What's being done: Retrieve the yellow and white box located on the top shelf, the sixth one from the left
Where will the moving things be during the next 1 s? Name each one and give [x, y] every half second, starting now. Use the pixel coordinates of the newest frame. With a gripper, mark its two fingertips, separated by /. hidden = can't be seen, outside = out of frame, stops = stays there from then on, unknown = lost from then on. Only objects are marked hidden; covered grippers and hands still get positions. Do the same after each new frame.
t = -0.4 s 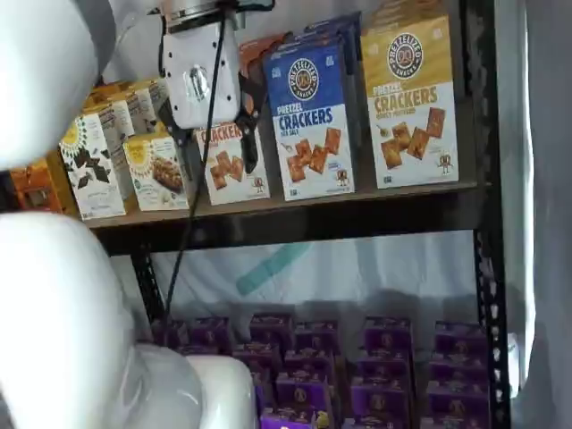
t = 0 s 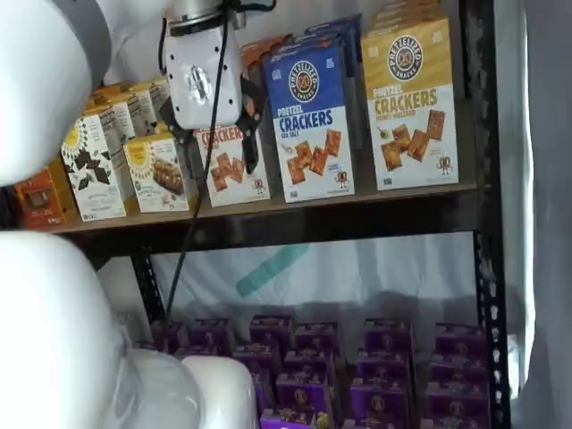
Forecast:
gripper: [198, 170]/[249, 167] [232, 166]/[284, 155] [276, 151]/[330, 138]

